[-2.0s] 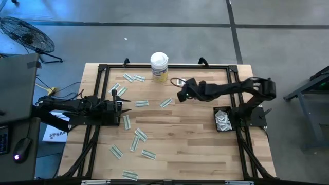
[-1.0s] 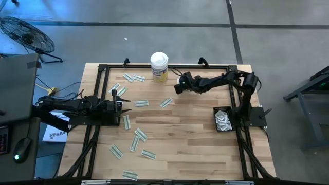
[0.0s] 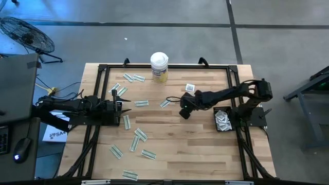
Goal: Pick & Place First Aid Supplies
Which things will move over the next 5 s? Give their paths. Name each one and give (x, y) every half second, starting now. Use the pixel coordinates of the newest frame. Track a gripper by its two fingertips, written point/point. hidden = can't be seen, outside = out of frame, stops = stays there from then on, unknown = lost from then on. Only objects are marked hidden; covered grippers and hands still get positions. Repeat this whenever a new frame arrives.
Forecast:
robot's right gripper: (186, 106)/(188, 103) (183, 106)/(186, 103) (185, 105)/(188, 103) (188, 106)/(189, 105) (187, 106)/(187, 106) (182, 106)/(182, 106) (185, 111)/(187, 108) (187, 109)/(189, 108) (190, 108)/(190, 108) (197, 110)/(197, 110) (222, 118)/(222, 118)

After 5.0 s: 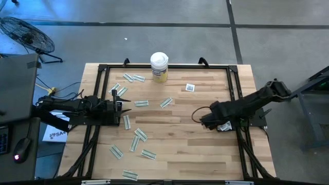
robot's right gripper: (222, 118)/(222, 118) (224, 119)/(225, 119) (219, 117)/(222, 116) (194, 93)/(196, 92) (186, 88)/(189, 87) (186, 88)/(188, 88) (182, 101)/(184, 99) (181, 98)/(184, 96) (180, 99)/(182, 98) (182, 99)/(183, 99) (183, 100)/(183, 100)

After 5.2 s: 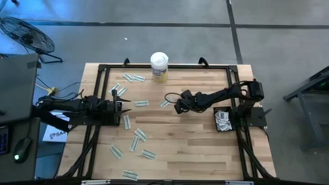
robot's right gripper: (184, 101)/(184, 101) (182, 100)/(183, 100) (183, 100)/(186, 99) (184, 101)/(186, 100) (185, 101)/(185, 101) (184, 103)/(184, 103) (195, 107)/(195, 107) (208, 110)/(208, 110) (216, 112)/(216, 112) (218, 112)/(218, 112) (218, 114)/(221, 112)

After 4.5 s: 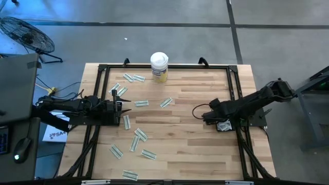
robot's right gripper: (218, 112)/(218, 112) (218, 114)/(221, 112) (223, 114)/(227, 113) (220, 114)/(222, 112) (218, 115)/(219, 114) (222, 115)/(222, 115) (223, 117)/(223, 117) (221, 118)/(221, 118) (223, 115)/(223, 115) (183, 106)/(183, 106) (174, 106)/(174, 105)

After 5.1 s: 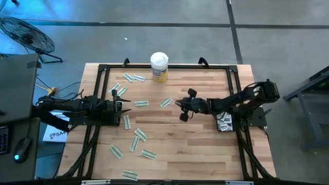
wrapped adhesive bandage: (166, 102) (166, 102) (166, 102) (165, 103) (163, 102) (162, 107) (160, 111) (158, 116) (160, 116) (159, 115) hidden
robot's left gripper: (132, 102)/(132, 109) (132, 102)/(132, 109) (132, 106)/(132, 113) (132, 107)/(131, 115) (131, 108)/(130, 116) (135, 109)/(134, 116) (141, 107)/(141, 115) (153, 107)/(154, 115) (157, 111)/(158, 119) (158, 110)/(159, 118) (158, 115)/(158, 116)
robot's right gripper: (175, 104)/(175, 102) (173, 94)/(174, 91) (168, 97)/(170, 95) (169, 100)/(171, 97) (170, 101)/(170, 100) (169, 102)/(169, 101) (163, 104)/(163, 104) (159, 111)/(159, 111) (161, 111)/(161, 111) (160, 113)/(160, 113) (158, 114)/(158, 114)

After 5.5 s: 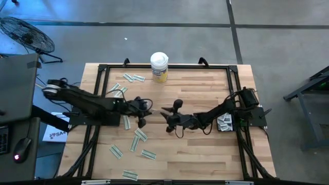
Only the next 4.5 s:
robot's left gripper: (152, 113)/(152, 113) (120, 106)/(120, 106) (113, 108)/(113, 108) (114, 109)/(114, 109) (115, 113)/(115, 113) (114, 116)/(114, 116) (113, 113)/(114, 114) (117, 107)/(119, 109) (142, 101)/(144, 103) (146, 100)/(149, 102)
robot's right gripper: (160, 112)/(161, 109) (159, 114)/(161, 108) (159, 112)/(160, 107) (159, 112)/(160, 107) (159, 112)/(160, 107) (159, 112)/(160, 107) (159, 112)/(160, 107) (159, 112)/(160, 107) (167, 115)/(168, 110) (173, 106)/(176, 102)

